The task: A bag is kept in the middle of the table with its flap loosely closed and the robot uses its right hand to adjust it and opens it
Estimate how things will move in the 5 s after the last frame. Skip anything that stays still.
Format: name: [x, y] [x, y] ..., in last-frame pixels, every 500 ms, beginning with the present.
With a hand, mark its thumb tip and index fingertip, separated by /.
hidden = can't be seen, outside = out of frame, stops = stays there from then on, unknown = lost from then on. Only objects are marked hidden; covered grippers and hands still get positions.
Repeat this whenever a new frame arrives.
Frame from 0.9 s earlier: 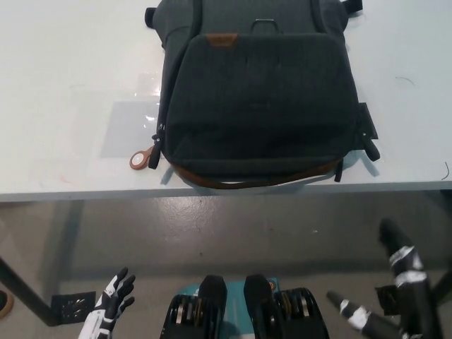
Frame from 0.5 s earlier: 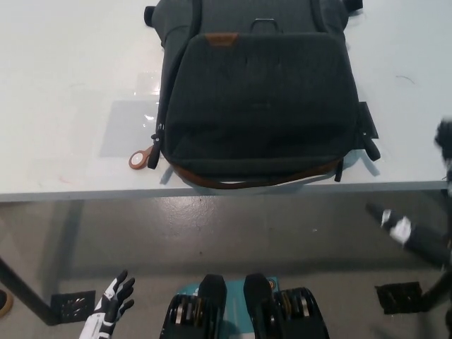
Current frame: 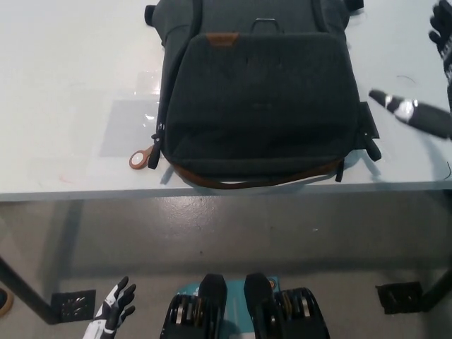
dark gray backpack with flap: [258, 92] [258, 92] [255, 93] [254, 94] [254, 94] [256, 93] [257, 98] [257, 125] [257, 155] stops
left robot hand: [116, 306]/[126, 278] [117, 309]/[128, 281] [118, 309]/[129, 281] [119, 309]/[131, 280] [120, 306]/[132, 277] [121, 302]/[133, 273] [121, 296]/[133, 267] [122, 287]/[134, 256] [123, 275]/[136, 242] [124, 270]/[136, 236] [124, 270]/[136, 236]
right robot hand: [371, 93]/[439, 3] [338, 60]/[385, 0] [292, 83]/[321, 9] [276, 81]/[293, 27] [290, 61]/[291, 37] [315, 72]/[299, 49] [329, 140]/[313, 117] [308, 243]/[307, 196] [284, 331]/[291, 248] [318, 338]/[345, 259] [311, 323]/[360, 255]

